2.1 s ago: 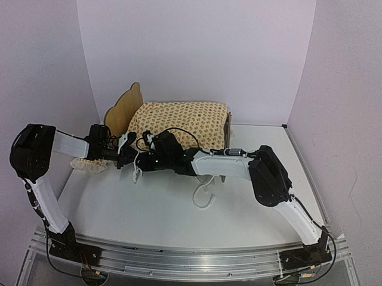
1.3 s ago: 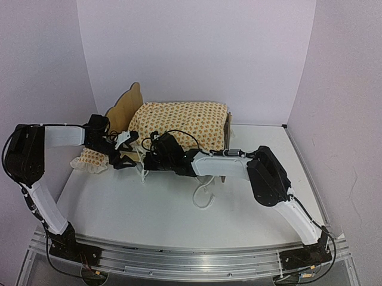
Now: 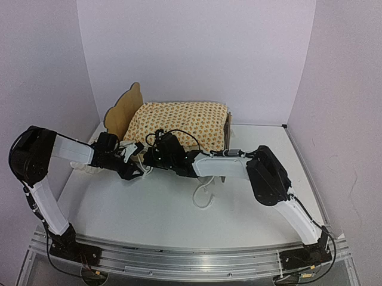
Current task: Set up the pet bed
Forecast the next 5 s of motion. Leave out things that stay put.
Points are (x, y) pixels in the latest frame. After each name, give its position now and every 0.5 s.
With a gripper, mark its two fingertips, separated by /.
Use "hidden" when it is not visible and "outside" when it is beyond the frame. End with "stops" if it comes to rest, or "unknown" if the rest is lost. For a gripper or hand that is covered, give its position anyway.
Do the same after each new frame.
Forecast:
white tie cord: (142, 165) (141, 165) (140, 164) (138, 164) (131, 161) (124, 158) (123, 160) (127, 163) (131, 167) (129, 166) (121, 156)
robot's left gripper: (137, 167)/(143, 174) (139, 171)/(143, 178) (141, 176)/(141, 176) (131, 170)/(131, 170) (109, 163)/(109, 163) (106, 150)/(106, 150) (105, 185)/(105, 185) (105, 184)/(105, 186) (119, 170)/(122, 179) (124, 174)/(125, 175) (98, 168)/(98, 168)
robot's right gripper: (146, 157)/(146, 157) (145, 159)/(146, 159) (147, 160)/(147, 160) (147, 160)/(148, 160) (145, 148)/(145, 148) (148, 151)/(148, 151) (144, 154)/(144, 154) (144, 155)/(144, 155) (143, 154)/(143, 154) (143, 154)/(144, 154) (140, 143)/(140, 143)

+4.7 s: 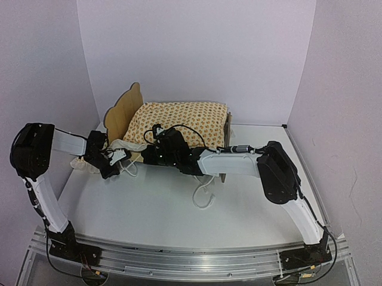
white tie cord: (128, 166) (116, 150) (121, 141) (121, 142) (113, 153) (111, 171) (110, 181) stops
robot's left gripper: (118, 173)/(118, 173) (93, 163)/(93, 163) (89, 165)/(89, 165) (88, 173)/(88, 173) (90, 171)/(94, 177) (84, 150)/(92, 155) (99, 132)/(104, 139) (158, 179)/(152, 193) (184, 193)/(176, 205) (179, 186)/(172, 199) (179, 185)/(172, 198)
robot's right gripper: (143, 154)/(143, 154) (141, 127)/(141, 127) (160, 102)/(160, 102) (164, 113)/(164, 113) (135, 124)/(135, 124) (101, 220)/(110, 209) (138, 181)/(156, 171) (212, 175)/(225, 178) (208, 193)/(215, 194) (198, 191)/(203, 190) (199, 189)/(207, 188)

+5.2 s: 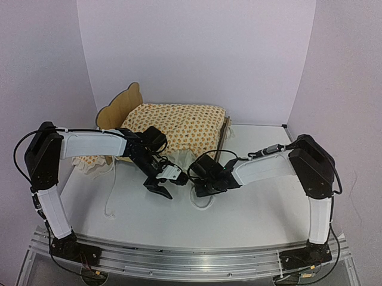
white tie cord: (200, 190) (200, 190) (200, 190) (198, 191) (197, 189) (197, 186) (196, 185) (195, 184) (195, 184) (195, 183) (193, 180)
robot's left gripper: (179, 185)/(172, 198) (179, 185)/(172, 198) (178, 185)/(171, 198) (180, 174)/(174, 187) (186, 170)/(180, 183) (200, 171)/(196, 180) (198, 172)/(198, 172) (192, 171)/(192, 172) (189, 168)/(189, 168) (185, 166)/(185, 166) (183, 160)/(183, 160)
robot's right gripper: (199, 189)/(207, 187) (197, 187)/(202, 186) (199, 190)/(201, 190) (199, 203)/(199, 203) (193, 187)/(194, 187) (195, 172)/(195, 172) (199, 162)/(207, 162) (200, 178)/(206, 170) (189, 186)/(192, 177) (190, 178)/(191, 174) (199, 173)/(199, 173)

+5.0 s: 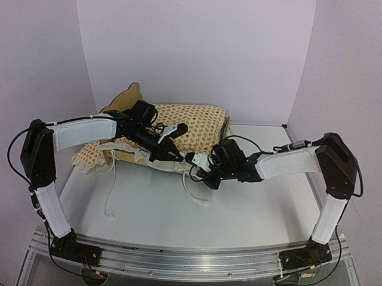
white tie cord: (193, 181) (195, 179) (194, 182) (194, 184) (194, 185) (193, 186) (195, 191) (195, 197) (195, 204) stops
robot's left gripper: (183, 160)/(183, 160) (176, 181)/(176, 181) (174, 192)/(174, 192) (179, 196)/(179, 196) (183, 173)/(183, 173) (182, 170)/(182, 170) (177, 201)/(177, 201) (188, 208)/(182, 217) (192, 193)/(190, 203) (196, 187)/(201, 194) (200, 187)/(203, 189)
robot's right gripper: (198, 174)/(198, 174) (207, 150)/(207, 150) (204, 132)/(204, 132) (203, 152)/(212, 149) (204, 204)/(217, 195) (201, 203)/(205, 199) (196, 205)/(196, 205) (209, 216)/(209, 216) (219, 202)/(219, 202) (221, 197)/(221, 197) (219, 195)/(219, 195)

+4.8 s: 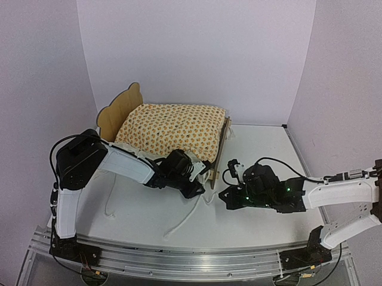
robot's left gripper: (198, 186)/(203, 191) (201, 188)/(201, 188) (197, 184)/(197, 184) (206, 201)/(207, 203) (200, 198)/(200, 204) (206, 188)/(202, 199) (206, 192)/(202, 200) (205, 191)/(203, 197) (201, 193)/(199, 199) (202, 193)/(202, 194) (198, 194)/(198, 194)
robot's right gripper: (220, 195)/(220, 195) (219, 194)/(219, 194) (215, 193)/(215, 193) (214, 194)/(214, 194) (216, 204)/(217, 204) (209, 205)/(209, 205) (204, 198)/(204, 198) (205, 196)/(205, 196) (202, 191)/(202, 191) (201, 192)/(202, 192) (200, 190)/(206, 191)

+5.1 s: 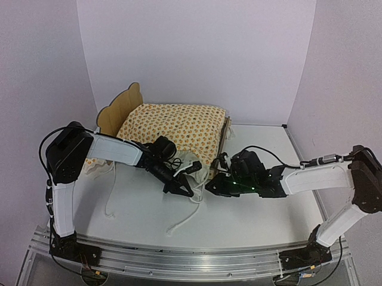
white tie cord: (192, 203) (192, 203) (192, 203) (192, 203) (193, 202) (194, 201) (196, 200) (199, 198) (201, 196) (205, 193) (208, 191)
robot's left gripper: (193, 195)/(193, 195) (190, 195)/(190, 195) (190, 194)/(190, 195) (190, 194)/(190, 194) (192, 185)/(192, 185) (196, 180)/(196, 180) (205, 182)/(205, 182) (206, 181)/(206, 181) (210, 184)/(210, 184) (211, 190)/(211, 190) (212, 189)/(212, 189)
robot's right gripper: (206, 187)/(209, 187) (207, 179)/(213, 181) (204, 180)/(210, 182) (202, 177)/(207, 179) (206, 178)/(207, 178) (206, 181)/(206, 181) (207, 181)/(208, 181) (202, 178)/(205, 179) (198, 176)/(209, 180) (208, 174)/(219, 178) (230, 171)/(240, 174)

